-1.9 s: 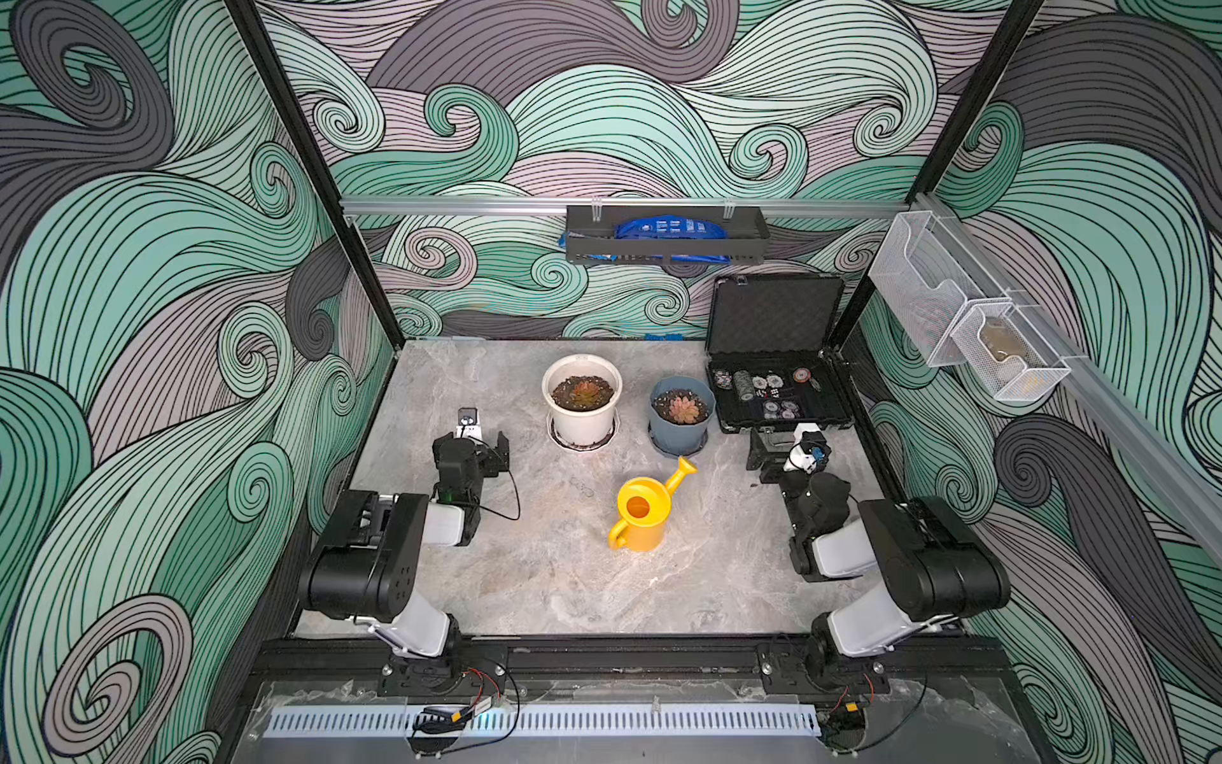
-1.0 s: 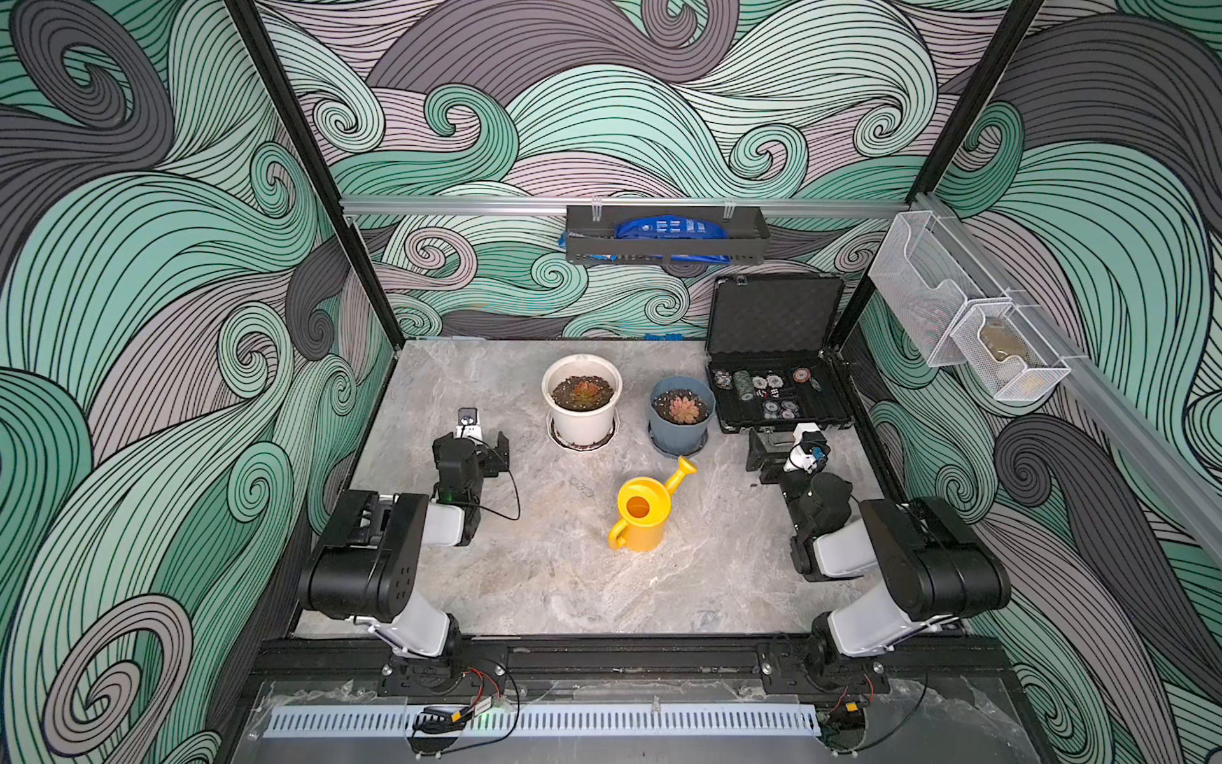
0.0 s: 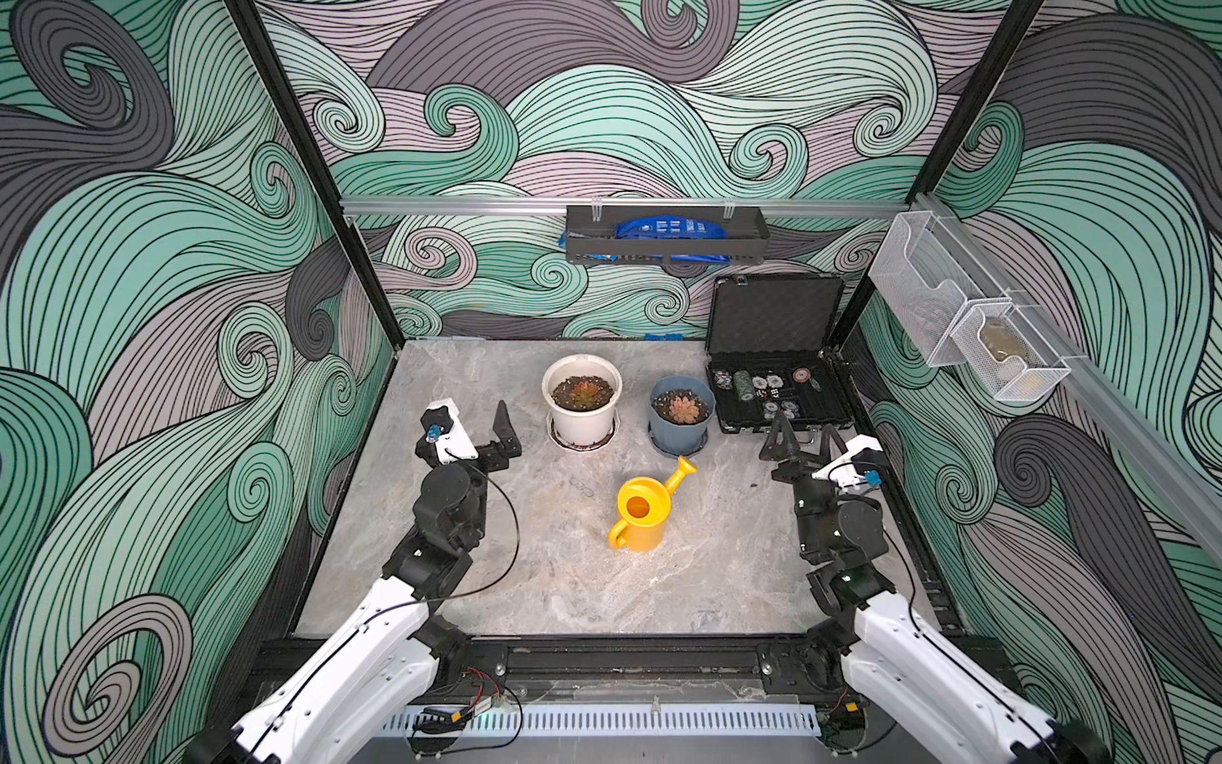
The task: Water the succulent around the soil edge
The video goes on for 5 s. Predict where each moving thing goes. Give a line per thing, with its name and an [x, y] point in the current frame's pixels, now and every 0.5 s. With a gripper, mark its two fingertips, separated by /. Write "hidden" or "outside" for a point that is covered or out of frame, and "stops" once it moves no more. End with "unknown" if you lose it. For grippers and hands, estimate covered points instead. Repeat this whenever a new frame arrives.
yellow watering can: [645, 510] [645, 510] [645, 510] [645, 510] [645, 510] [645, 510] [645, 510] [647, 508] [647, 508] [638, 500] [611, 488]
left gripper: [430, 409]/[502, 399] [464, 424]/[537, 420] [529, 435]/[592, 439] [565, 514]/[607, 544] [609, 537]/[630, 567] [615, 531]/[634, 554] [615, 523]/[636, 544] [615, 527]/[627, 542] [615, 529]/[622, 539] [612, 527]/[619, 535] [588, 524]/[596, 532]
right gripper: [781, 411]/[833, 424] [789, 407]/[840, 418] [622, 372]/[647, 388] [642, 414]/[666, 418] [672, 414]/[693, 428] [689, 416]/[703, 432] [693, 418]/[706, 434] [693, 418]/[706, 434] [693, 418]/[706, 434] [696, 415]/[710, 430] [705, 411]/[724, 425]

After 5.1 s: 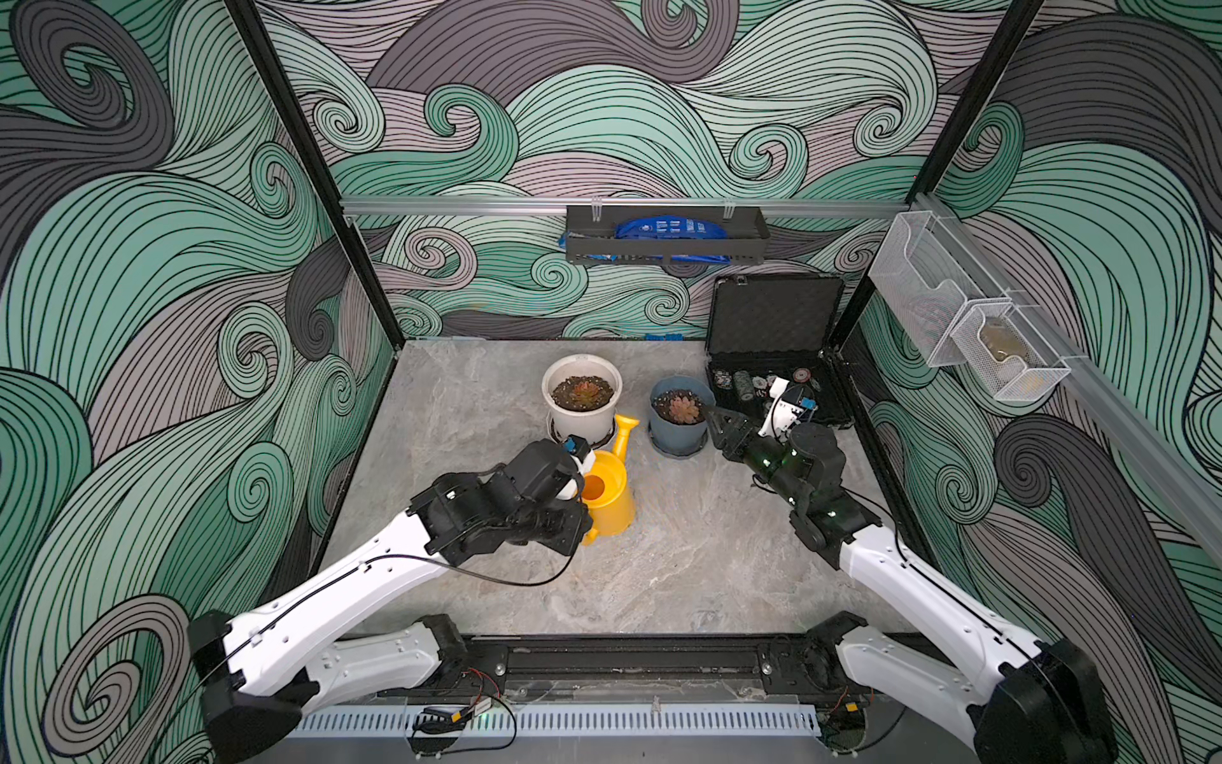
yellow watering can: [605, 485] [556, 468] [572, 427] [586, 402] [595, 399] [603, 395] [604, 415] [605, 435] [596, 448] [574, 448] [556, 441]
left gripper: [582, 523]/[590, 531] [538, 508]/[546, 514] [559, 444]/[566, 451] [575, 403]/[582, 410] [584, 397]/[592, 404] [594, 392]/[601, 397] [590, 412]/[598, 418] [587, 431]/[594, 439] [577, 449]/[585, 455] [558, 454]/[566, 460] [542, 451]/[550, 456]
right gripper: [706, 411]/[727, 424] [684, 414]/[701, 428] stops

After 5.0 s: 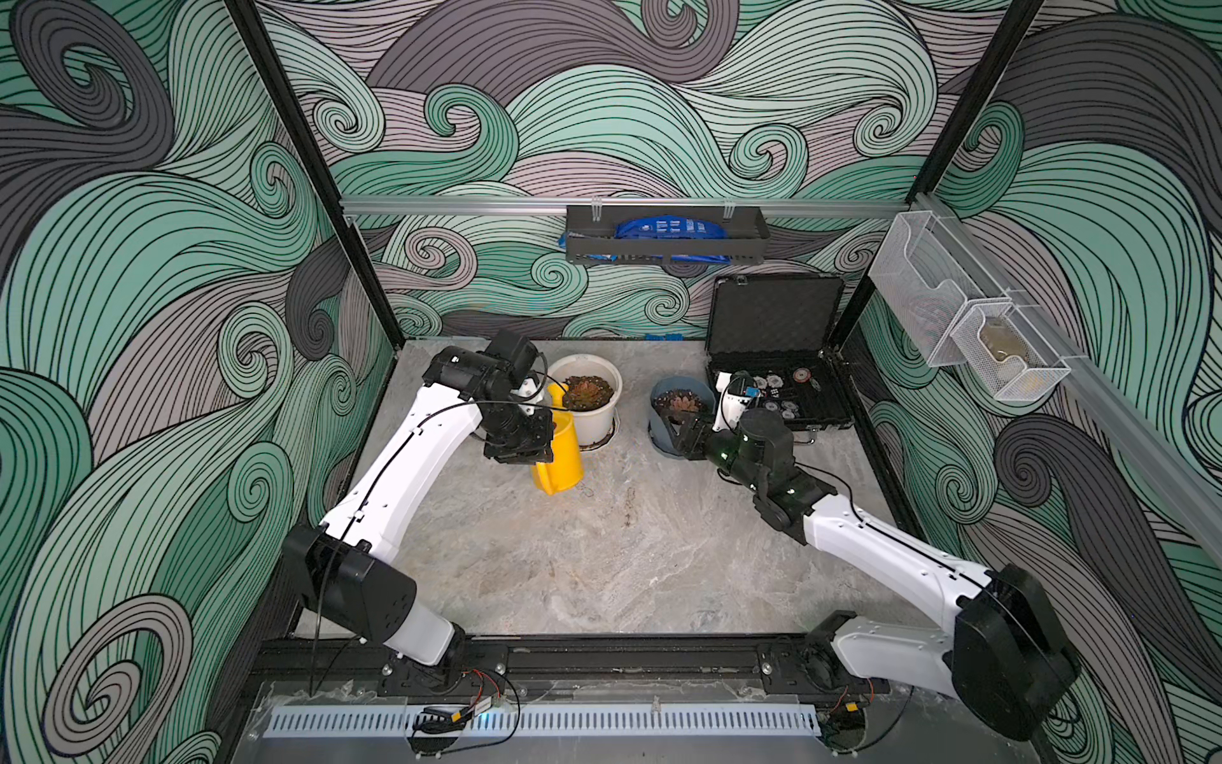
yellow watering can: [556, 441] [546, 424] [556, 420] [579, 419] [597, 453] [613, 497] [621, 493] stops
left gripper: [542, 451]/[550, 456] [535, 430]/[542, 435] [542, 424]/[550, 430] [564, 427]/[572, 433] [584, 470]/[592, 476] [603, 523]/[611, 529] [615, 521]/[624, 525] [615, 520]/[643, 523] [583, 495]/[606, 506] [551, 471]/[568, 488] [519, 447]/[531, 470]
right gripper: [680, 422]/[695, 435] [680, 422]/[695, 435] [680, 422]/[695, 435] [681, 422]/[697, 435] [696, 421]/[713, 434] [714, 420]/[733, 432] [699, 456]/[727, 468] [701, 474]/[727, 483] [673, 490]/[700, 500] [646, 507]/[672, 516] [619, 523]/[644, 533]

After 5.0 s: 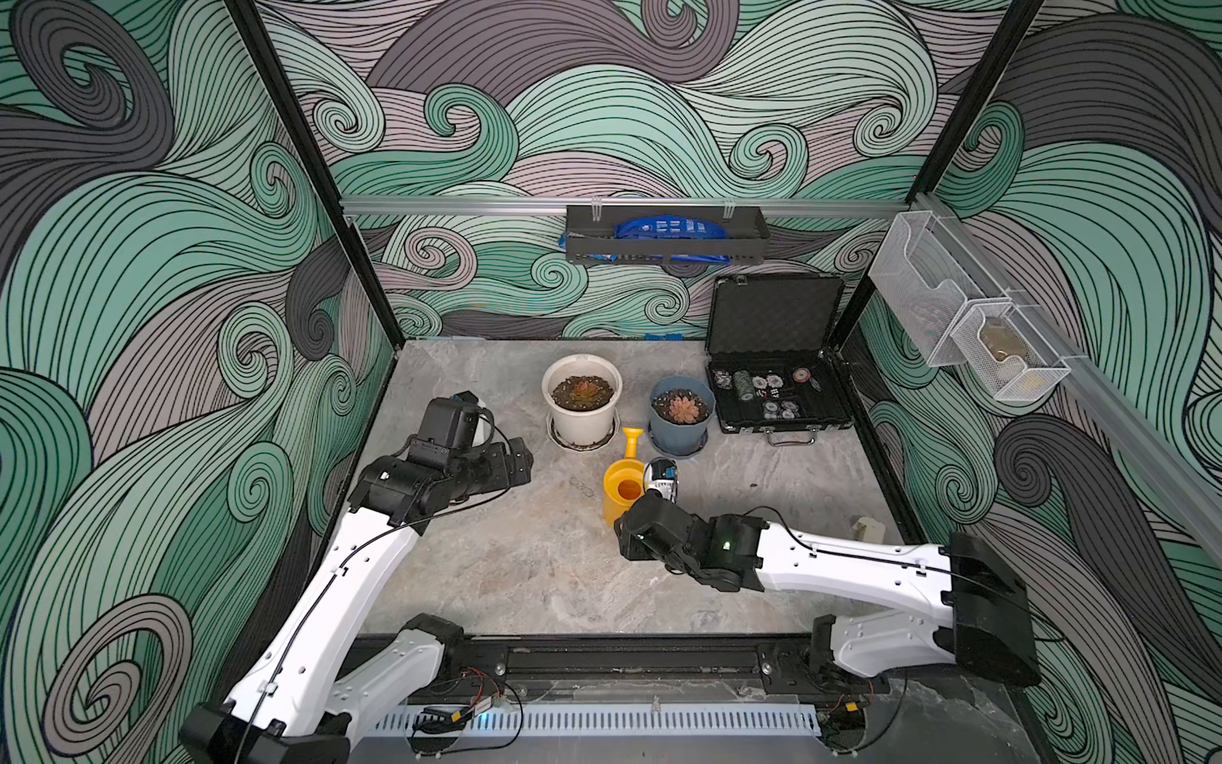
yellow watering can: [626, 491] [628, 491] [629, 490] [632, 478] [647, 429] [671, 415] [676, 424] [689, 416] [700, 418] [704, 436] [696, 454]
right gripper: [619, 523]/[644, 533] [613, 521]/[638, 527] [616, 518]/[632, 523] [626, 508]/[635, 512] [654, 461]/[661, 467] [683, 434]/[689, 442] [690, 434]/[696, 441] [705, 424]/[711, 432] [718, 428]/[723, 436] [719, 451]/[725, 459] [712, 469]/[717, 476]

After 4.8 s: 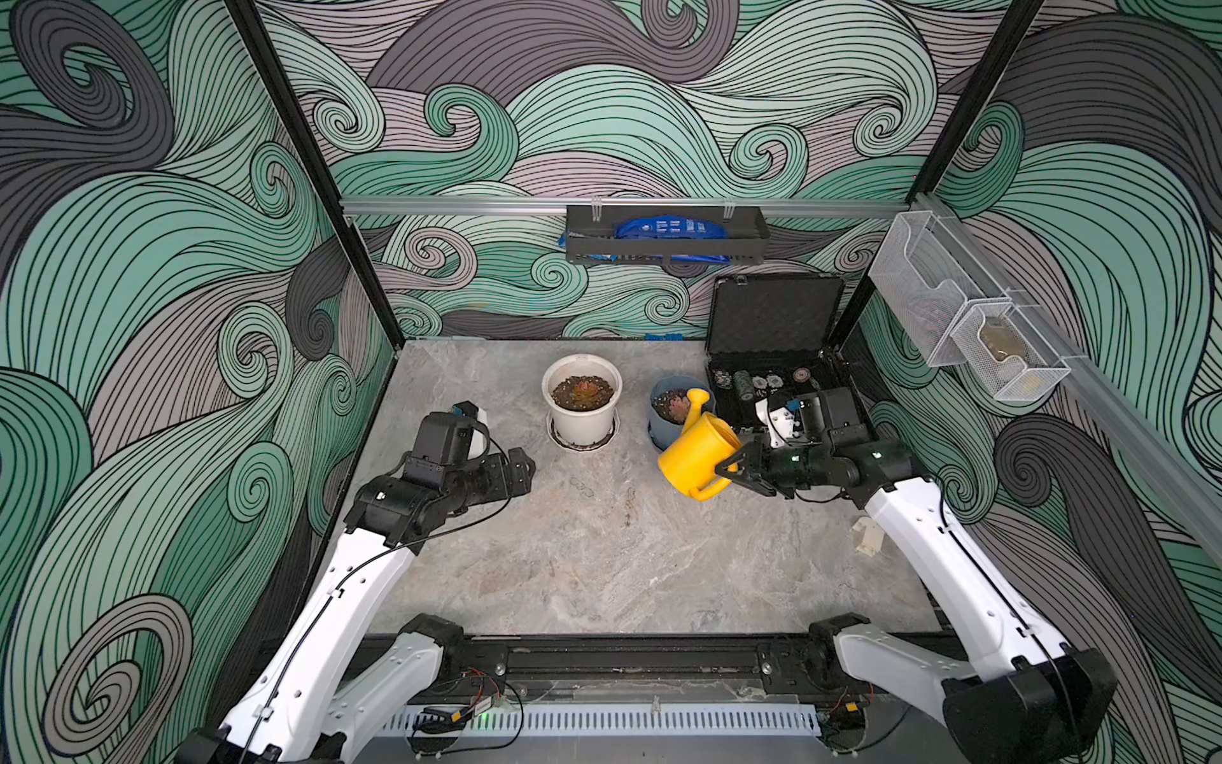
yellow watering can: [701, 451] [690, 458] [677, 463] [662, 449] [657, 432] [661, 423] [671, 411] [669, 423] [657, 454] [644, 484] [636, 497]
right gripper: [716, 466]/[722, 474] [705, 472]/[711, 480] [692, 476]/[698, 483] [677, 462]/[682, 469] [671, 445]/[677, 453] [676, 437]/[681, 444] [674, 442]/[682, 448] [663, 463]/[672, 469] [648, 491]/[657, 495] [632, 518]/[642, 522] [626, 529]/[637, 533]

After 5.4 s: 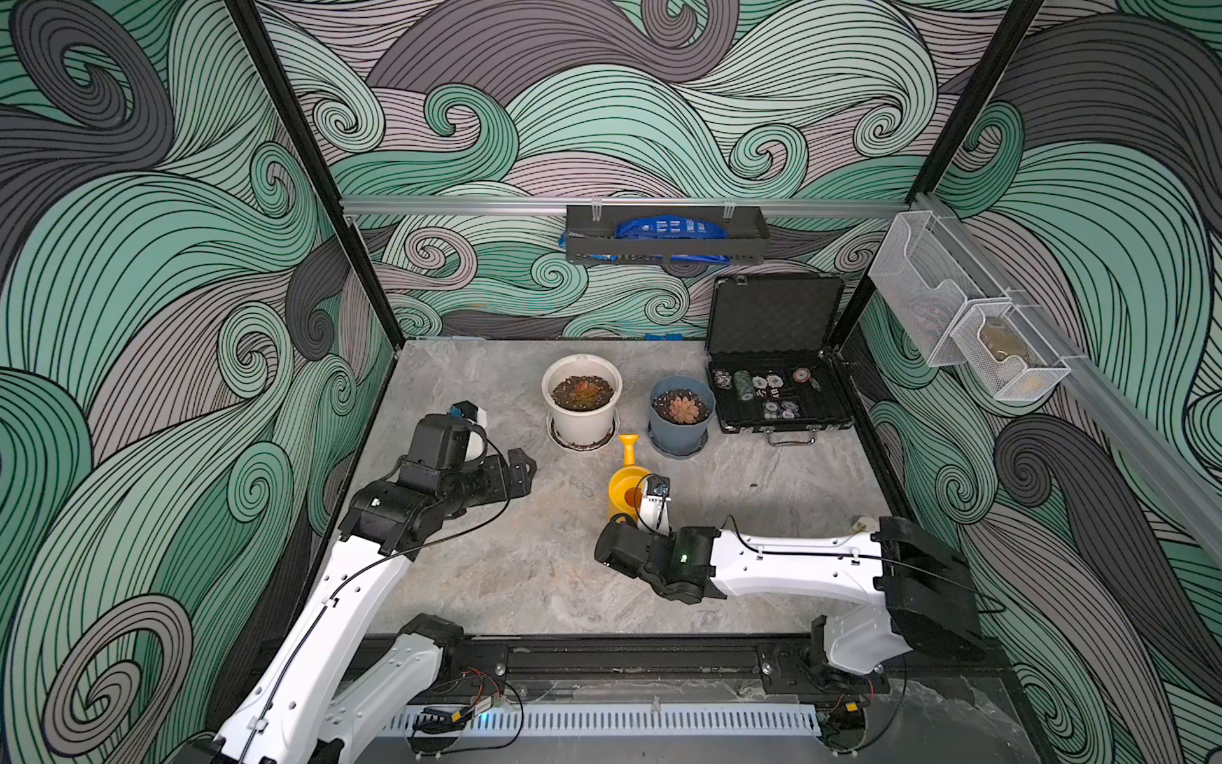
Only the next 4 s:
left gripper: [523, 455]/[535, 474] [517, 455]/[533, 470] [490, 417]/[522, 424] [462, 380]/[512, 379] [446, 382]/[505, 378] [438, 412]/[500, 407] [429, 441]/[495, 435] [433, 443]/[498, 438] [439, 439]/[502, 435]
right gripper: [626, 529]/[640, 533] [619, 523]/[653, 537] [677, 468]/[714, 479] [735, 414]/[776, 422] [760, 402]/[806, 409] [763, 420]/[815, 424] [767, 438]/[825, 440] [760, 435]/[820, 436] [752, 430]/[813, 430]

